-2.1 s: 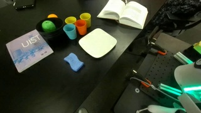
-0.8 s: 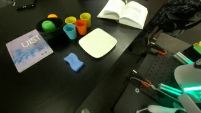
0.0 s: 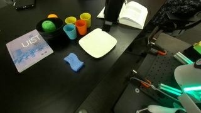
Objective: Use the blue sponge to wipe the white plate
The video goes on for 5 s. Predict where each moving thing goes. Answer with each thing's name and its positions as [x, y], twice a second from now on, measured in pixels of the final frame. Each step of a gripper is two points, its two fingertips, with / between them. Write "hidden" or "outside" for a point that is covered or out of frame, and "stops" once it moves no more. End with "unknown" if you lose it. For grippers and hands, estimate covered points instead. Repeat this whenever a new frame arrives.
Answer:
gripper: [106, 15]/[106, 30] [90, 27]/[89, 43] [76, 36]/[75, 52] [74, 41]/[74, 55] [72, 46]/[71, 60] [73, 50]/[72, 64] [75, 52]/[74, 65] [74, 53]/[73, 66] [75, 54]/[75, 67] [73, 55]/[73, 68] [68, 55]/[69, 67]

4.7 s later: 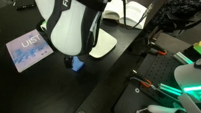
blue sponge: [74, 62] [74, 62] [74, 62] [74, 62] [74, 62] [72, 64] [71, 65] [69, 58] [68, 49] [73, 42] [86, 36]
gripper: [71, 55]/[71, 68] [67, 55]/[69, 68] [67, 54]/[69, 67] [67, 53]/[69, 65] [68, 53]/[70, 64] [67, 56]/[68, 61] [67, 57]/[67, 58] [62, 54]/[62, 54] [59, 43]/[60, 44] [69, 33]/[69, 34] [83, 29]/[83, 29]

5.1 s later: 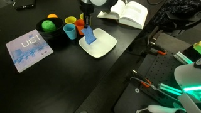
blue sponge: [89, 35] [92, 40] [95, 43] [98, 43] [96, 45] [92, 48] [92, 48] [97, 44] [100, 39] [101, 37] [101, 42]
white square plate: [98, 43] [98, 43] [98, 43] [98, 43] [98, 43] [98, 43] [98, 43] [98, 43] [99, 41] [100, 39] [100, 39]
gripper: [85, 28]/[85, 28] [89, 32]/[89, 32] [92, 36]/[92, 36] [96, 36]/[96, 36] [98, 38]/[98, 38] [89, 40]/[89, 41] [90, 40]/[90, 40] [95, 38]/[95, 39] [99, 34]/[99, 34] [100, 33]/[100, 33] [100, 38]/[100, 38]

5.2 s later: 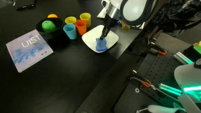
blue sponge: [101, 44] [99, 45] [93, 48] [91, 46] [95, 40] [100, 38] [106, 39] [103, 46] [104, 45] [105, 41] [104, 39]
white square plate: [100, 39] [100, 39] [100, 39] [100, 39] [100, 39] [102, 37] [104, 35] stops
gripper: [101, 39]/[101, 39] [101, 38]/[101, 38] [92, 42]/[92, 42] [87, 41]/[87, 41] [94, 36]/[94, 37] [99, 32]/[99, 32] [105, 34]/[105, 34] [102, 41]/[102, 41] [102, 38]/[102, 38] [106, 36]/[105, 37] [103, 36]/[103, 36]

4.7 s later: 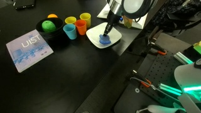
blue sponge: [105, 39] [103, 40] [102, 41] [100, 44] [98, 40] [99, 39] [99, 38] [100, 36] [95, 31] [88, 36] [86, 44]
gripper: [104, 36]/[104, 36] [102, 36]/[102, 36] [102, 38]/[102, 38] [100, 41]/[100, 41] [99, 36]/[99, 37] [98, 33]/[98, 33] [99, 34]/[99, 34] [102, 34]/[102, 34] [96, 27]/[96, 27] [86, 27]/[86, 27] [84, 36]/[83, 36]

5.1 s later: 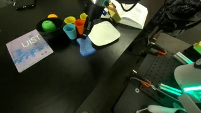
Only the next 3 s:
blue sponge: [86, 46] [88, 52] [88, 54] stops
gripper: [83, 38]/[83, 39] [84, 44]/[84, 45] [82, 47]/[82, 47] [82, 45]/[83, 49] [81, 43]/[83, 49] [81, 42]/[83, 50] [77, 37]/[80, 47]

